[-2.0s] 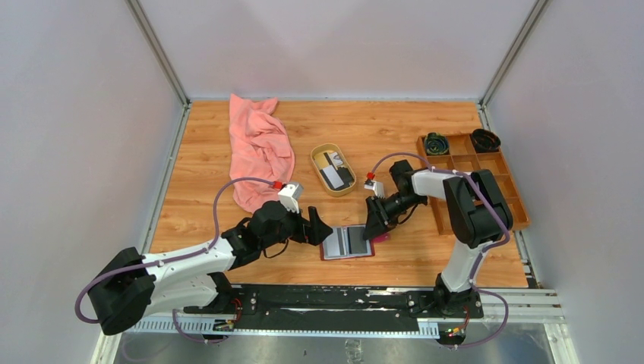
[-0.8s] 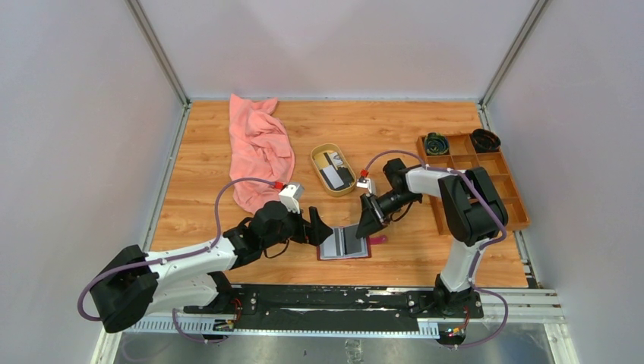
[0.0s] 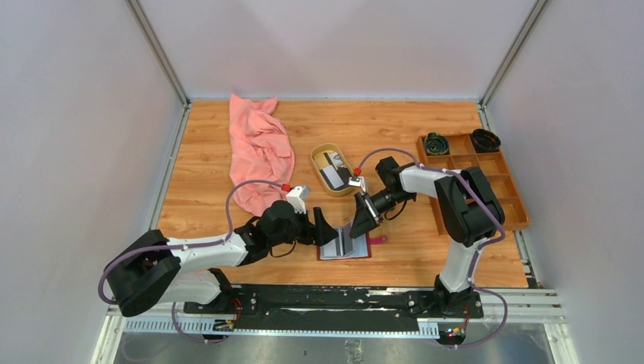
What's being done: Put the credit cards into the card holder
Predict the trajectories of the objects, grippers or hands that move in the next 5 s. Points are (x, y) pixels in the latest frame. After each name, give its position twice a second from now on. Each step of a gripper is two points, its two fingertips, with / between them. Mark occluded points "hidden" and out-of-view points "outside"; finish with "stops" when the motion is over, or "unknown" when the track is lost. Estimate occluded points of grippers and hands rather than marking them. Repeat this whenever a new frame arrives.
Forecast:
robot's left gripper: (321, 230)/(338, 232) (324, 232)/(340, 233) (329, 233)/(345, 233) (332, 231)/(350, 231) (334, 231)/(350, 230) (329, 231)/(344, 230) (326, 232)/(333, 231) (316, 232)/(324, 232) (306, 224)/(318, 225) (278, 208)/(302, 211) (276, 211)/(300, 215)
robot's right gripper: (350, 236)/(352, 236) (348, 237)/(349, 238) (348, 239)/(348, 239) (347, 239)/(348, 239) (347, 241)/(348, 242) (348, 240)/(349, 240) (357, 236)/(358, 234) (366, 204)/(366, 196) (356, 190)/(358, 176) (330, 173)/(337, 163) (326, 175)/(335, 168)

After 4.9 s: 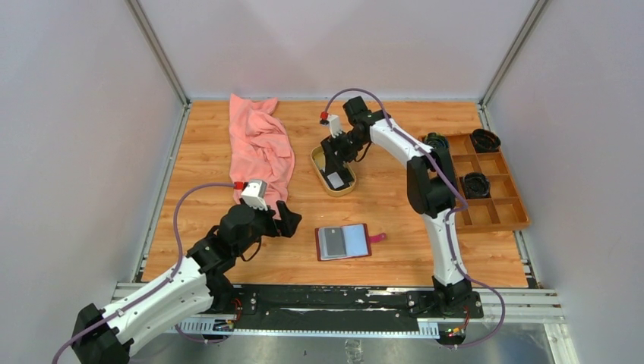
robot's right gripper: (326, 174)/(335, 167) (327, 176)/(336, 170) (325, 178)/(334, 172) (321, 181)/(331, 177) (319, 173)/(329, 169) (320, 170)/(332, 165) (319, 170)/(332, 164) (316, 171)/(330, 165) (310, 171)/(323, 170) (306, 171)/(318, 173) (311, 171)/(317, 172)

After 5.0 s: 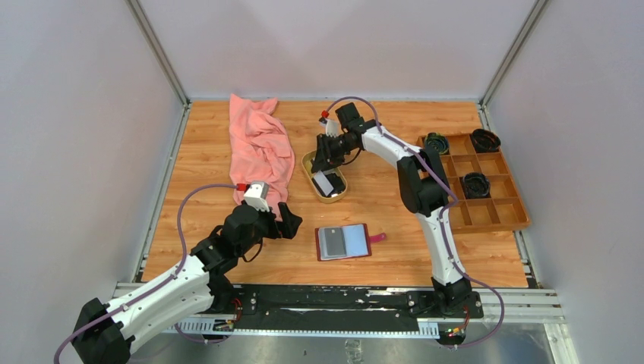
yellow card with black stripe: (315, 162) (315, 162) (315, 161) (314, 159) (313, 158) (312, 157) (312, 155) (312, 154) (311, 155) (314, 166) (334, 185)
robot's left gripper: (276, 214)/(300, 217) (276, 214)/(300, 217) (276, 214)/(300, 217) (275, 203)/(299, 204) (282, 163)/(300, 162) (297, 159)/(305, 157) (307, 151)/(307, 151) (307, 150)/(307, 150) (302, 138)/(302, 138) (305, 157)/(305, 157) (326, 176)/(326, 176)
robot's right gripper: (312, 171)/(316, 171) (316, 170)/(316, 170) (321, 162)/(321, 162) (320, 161)/(320, 161) (318, 159)/(318, 159) (316, 159)/(316, 159) (316, 158)/(316, 158) (319, 159)/(321, 158) (331, 153)/(333, 148) (354, 169)/(356, 153) (360, 190)/(362, 181)

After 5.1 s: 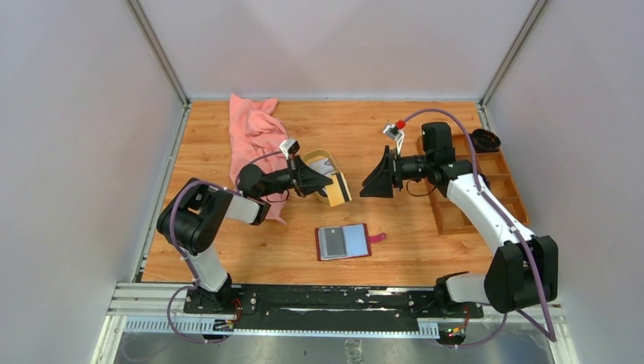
yellow card with black stripe: (338, 189) (345, 204) (347, 214) (346, 216) (349, 222) (352, 228) stops
robot's left gripper: (332, 181)/(332, 181) (340, 195)/(340, 195) (343, 204)/(343, 204) (344, 205)/(344, 205) (335, 199)/(334, 201) (301, 201)/(309, 209) (302, 228)/(312, 228) (305, 238)/(317, 237) (313, 244)/(326, 242) stops
robot's right gripper: (360, 193)/(362, 184) (361, 194)/(360, 189) (354, 198)/(353, 195) (350, 201)/(350, 201) (352, 211)/(352, 211) (359, 218)/(359, 218) stops

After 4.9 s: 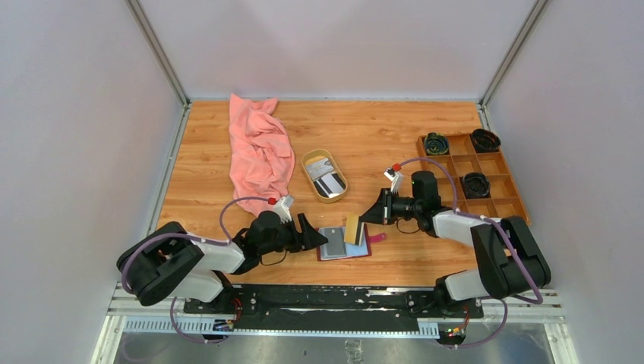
yellow card with black stripe: (353, 229) (354, 230) (354, 231) (354, 232) (354, 232) (353, 232) (353, 234) (352, 238) (347, 241) (341, 243) (337, 243)
robot's right gripper: (360, 218)/(360, 218) (360, 219)/(360, 219) (360, 219)/(360, 219) (360, 221)/(360, 221) (360, 218)/(360, 218) (360, 220)/(360, 220) (360, 222)/(360, 222) (359, 228)/(359, 228) (354, 230)/(354, 230) (347, 230)/(347, 230) (342, 231)/(342, 231)

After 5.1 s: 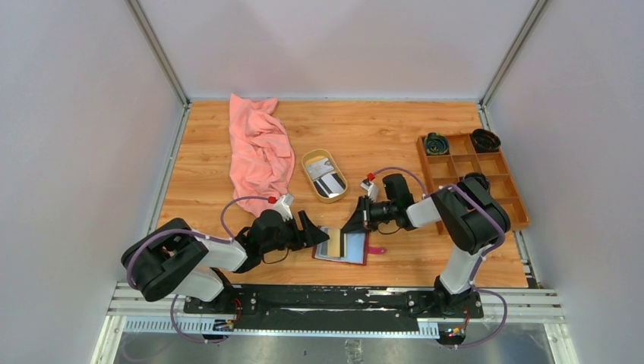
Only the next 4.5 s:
robot's left gripper: (316, 239)/(328, 236) (315, 239)/(328, 236) (313, 240)/(325, 237) (305, 239)/(318, 239) (283, 216)/(303, 223) (282, 233)/(297, 235) (286, 241)/(296, 242) (292, 242)/(299, 243) (300, 243)/(307, 244) (308, 243)/(314, 244)
robot's right gripper: (341, 231)/(341, 231) (339, 227)/(346, 227) (345, 224)/(348, 216) (360, 246)/(352, 232) (360, 243)/(351, 236) (351, 247)/(344, 242) (350, 244)/(350, 244) (349, 245)/(349, 245) (346, 245)/(346, 245) (342, 244)/(342, 244)

